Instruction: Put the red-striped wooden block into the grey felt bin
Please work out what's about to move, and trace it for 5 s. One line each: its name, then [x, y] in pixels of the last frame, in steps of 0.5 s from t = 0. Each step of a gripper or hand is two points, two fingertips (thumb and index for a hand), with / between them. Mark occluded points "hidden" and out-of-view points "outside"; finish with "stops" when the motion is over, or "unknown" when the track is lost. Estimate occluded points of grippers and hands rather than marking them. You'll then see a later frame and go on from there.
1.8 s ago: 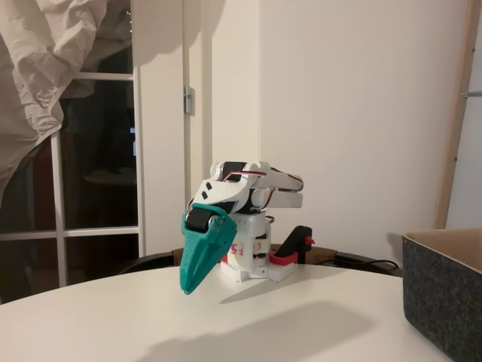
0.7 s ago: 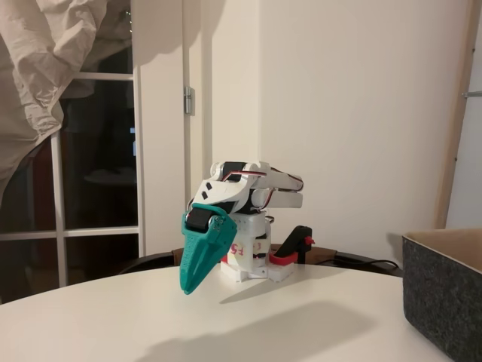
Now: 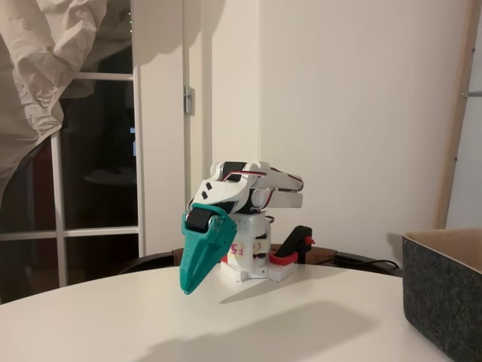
red-striped wooden block: hidden hidden hidden hidden hidden hidden [310, 256] [262, 330] [261, 323] stops
human hand: outside outside outside [479, 264]/[471, 255] [476, 270]/[463, 258] outside [283, 259]/[291, 244] [264, 335]/[248, 311] [260, 256]/[258, 234] outside outside

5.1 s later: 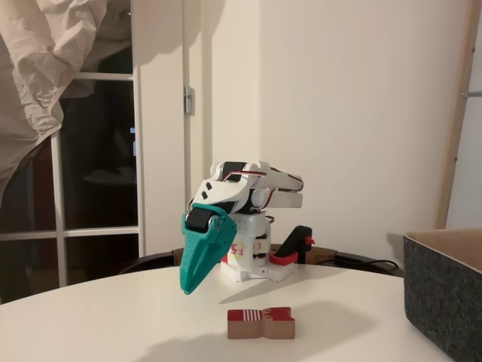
gripper: [161, 256]/[161, 256] [161, 256]/[161, 255] [167, 199]/[166, 199] [197, 106]/[194, 104] [200, 139]/[188, 131] [228, 224]/[196, 208] [257, 261]/[230, 253] [276, 284]/[248, 277] [286, 295]/[250, 289] [276, 320]/[241, 320] [277, 325]/[246, 332]

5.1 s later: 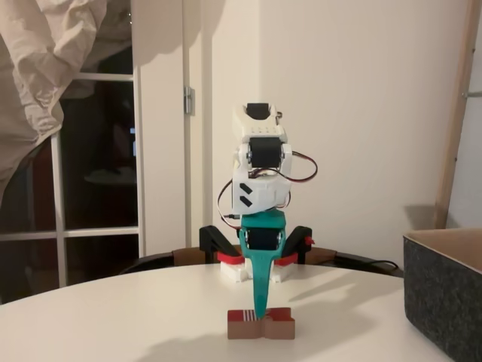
red-striped wooden block: [261, 323] [261, 323] [261, 323] [261, 323] [262, 323] [264, 322] [262, 304] [278, 231] [376, 146] [447, 119] hidden
gripper: [277, 325]/[246, 332] [285, 330]/[257, 340] [285, 345]/[258, 357] [287, 357]/outside [288, 359]/outside [289, 359]/[281, 360] [280, 331]/[270, 329] [284, 210]/[273, 200] [395, 72]/[385, 58] outside outside

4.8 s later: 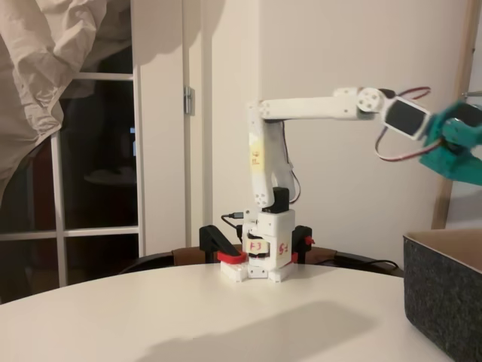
gripper: outside outside outside outside [325, 98]/[310, 81] [182, 164]/[175, 158] [176, 189]/[174, 188] [170, 230]/[170, 229] [164, 249]/[164, 249] [159, 256]/[159, 256] [159, 256]/[159, 256]

